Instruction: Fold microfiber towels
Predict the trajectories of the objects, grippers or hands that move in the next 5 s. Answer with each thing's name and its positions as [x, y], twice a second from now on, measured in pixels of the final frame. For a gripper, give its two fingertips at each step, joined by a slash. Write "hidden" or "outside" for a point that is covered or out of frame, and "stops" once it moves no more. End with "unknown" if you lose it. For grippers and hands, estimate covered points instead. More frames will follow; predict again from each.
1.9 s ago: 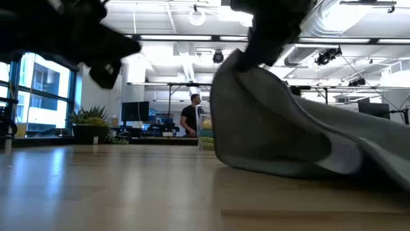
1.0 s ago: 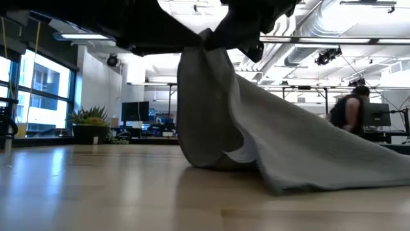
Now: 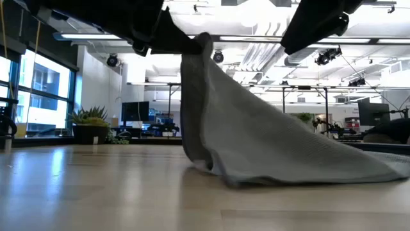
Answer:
gray microfiber towel: [256, 133] [248, 137] [244, 140] [250, 134] [259, 124] [238, 101] [206, 83] [202, 119] [190, 135] [186, 143] [183, 150]
robot's left gripper: [201, 49]/[201, 49] [195, 54]/[195, 54] [189, 68]/[189, 68] [187, 71]/[187, 71] [179, 75]/[179, 75] [154, 40]/[154, 40] [133, 3]/[133, 3] [133, 81]/[133, 81] [133, 97]/[135, 97] [124, 107]/[124, 106] [106, 115]/[106, 115]
robot's right gripper: [282, 48]/[286, 54] [248, 82]/[250, 87] [239, 166]/[231, 161] [238, 182]/[236, 181] [263, 112]/[263, 112] outside outside [269, 74]/[269, 74] [271, 107]/[274, 106] [269, 112]/[269, 113] [289, 163]/[288, 163]

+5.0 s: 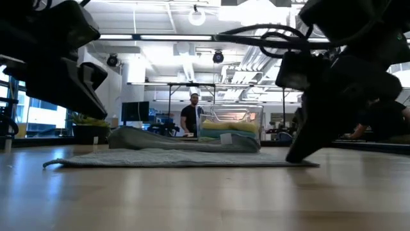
gray microfiber towel: [183, 150] [213, 155] [212, 155] [206, 156] [220, 161] [236, 165] [236, 165] [232, 163] [227, 162] stops
robot's left gripper: [106, 115]/[106, 115] [109, 111]/[108, 111] [121, 130]/[121, 130] [120, 166]/[119, 166] [103, 125]/[102, 125] [111, 76]/[111, 76] [130, 82]/[130, 82] [142, 87]/[142, 87] [150, 87]/[150, 87] [158, 97]/[158, 94] [144, 120]/[138, 118]
robot's right gripper: [289, 163]/[288, 163] [348, 170]/[348, 170] [328, 111]/[328, 111] [305, 132]/[305, 132] [335, 182]/[335, 182] [395, 175]/[395, 175] [314, 163]/[314, 163] [290, 167]/[290, 167] [297, 118]/[297, 118] [300, 121]/[300, 123] [299, 138]/[294, 135]

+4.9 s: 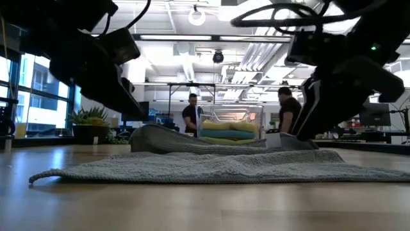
gray microfiber towel: [224, 160] [224, 160] [223, 159] [216, 153] [214, 146] [215, 137] [214, 133] [204, 136] [194, 138] [188, 138] [185, 144]
robot's left gripper: [146, 117]/[142, 114] [143, 137]/[138, 141] [153, 130]/[153, 130] [159, 109]/[159, 109] [148, 98]/[148, 98] [119, 77]/[119, 77] [114, 76]/[114, 76] [147, 83]/[147, 83] [142, 87]/[142, 87] [122, 80]/[122, 80] [97, 109]/[97, 109]
robot's right gripper: [298, 139]/[294, 136] [299, 138]/[295, 135] [299, 140]/[298, 139] [284, 119]/[284, 119] [293, 102]/[293, 102] [317, 90]/[317, 90] [320, 91]/[320, 91] [280, 89]/[280, 89] [276, 101]/[276, 101] [289, 101]/[289, 101] [309, 109]/[309, 109]

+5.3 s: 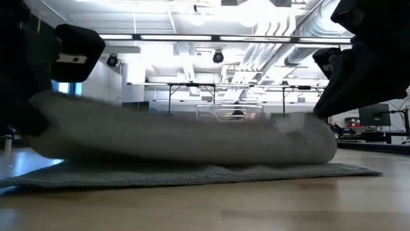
gray microfiber towel: [183, 148] [183, 152] [183, 156] [183, 159] [183, 159] [184, 158] [188, 156] [193, 156] [192, 156] [190, 161] [220, 163]
robot's left gripper: [58, 125]/[50, 127] [38, 129]/outside [32, 133]/[27, 133] [47, 150]/[43, 147] [59, 148]/[54, 130] [85, 136]/[84, 132] [93, 128]/[93, 128] [90, 124]/[80, 112] [95, 144]/[95, 144] [78, 164]/[78, 164] [138, 172]/[137, 172]
robot's right gripper: [318, 114]/[316, 113] [340, 122]/[321, 121] [306, 123]/[304, 125] [303, 140]/[304, 142] [294, 139]/[298, 146] [283, 135]/[283, 136] [268, 135]/[268, 135] [257, 128]/[258, 129] [303, 128]/[302, 129] [313, 164]/[313, 164] [291, 147]/[291, 147]

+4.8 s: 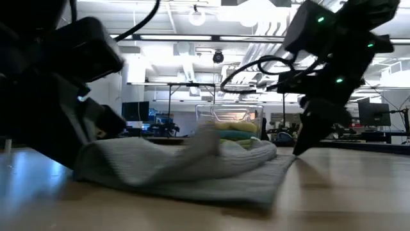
gray microfiber towel: [189, 166] [266, 159] [240, 170] [264, 164] [271, 161] [272, 160] [272, 160] [272, 160] [272, 159] [272, 157] [272, 155]
robot's left gripper: [91, 172]/[91, 172] [212, 141]/[212, 141] [104, 163]/[104, 163] [145, 112]/[145, 112] [180, 59]/[180, 59] [178, 81]/[178, 81] [173, 81]/[173, 81] stops
robot's right gripper: [296, 155]/[296, 155] [289, 125]/[289, 125] [284, 143]/[284, 143] [275, 154]/[275, 154] [279, 108]/[279, 108] [279, 69]/[279, 69] [303, 76]/[308, 83] [298, 70]/[316, 91] [293, 123]/[311, 127] [305, 139]/[311, 141] [313, 91]/[313, 92]

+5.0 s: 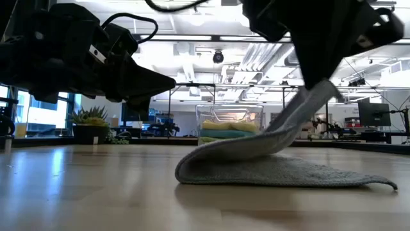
gray microfiber towel: [272, 155] [282, 165] stops
robot's left gripper: [174, 84]/[174, 84] [173, 88]/[173, 88] [169, 95]/[169, 95] [169, 97]/[169, 97] [169, 97]/[169, 97] [169, 97]/[169, 97] [168, 97]/[168, 97] [164, 98]/[164, 98] [180, 120]/[174, 120] [191, 115]/[178, 115] [194, 117]/[182, 118]
robot's right gripper: [313, 91]/[313, 92] [332, 103]/[346, 109] [246, 129]/[247, 129] [237, 133]/[241, 132] [241, 141]/[249, 140] [266, 142]/[268, 141] [280, 127]/[291, 120] [286, 133]/[287, 133] [338, 123]/[333, 124] [379, 124]/[337, 114] [370, 167]/[344, 155]

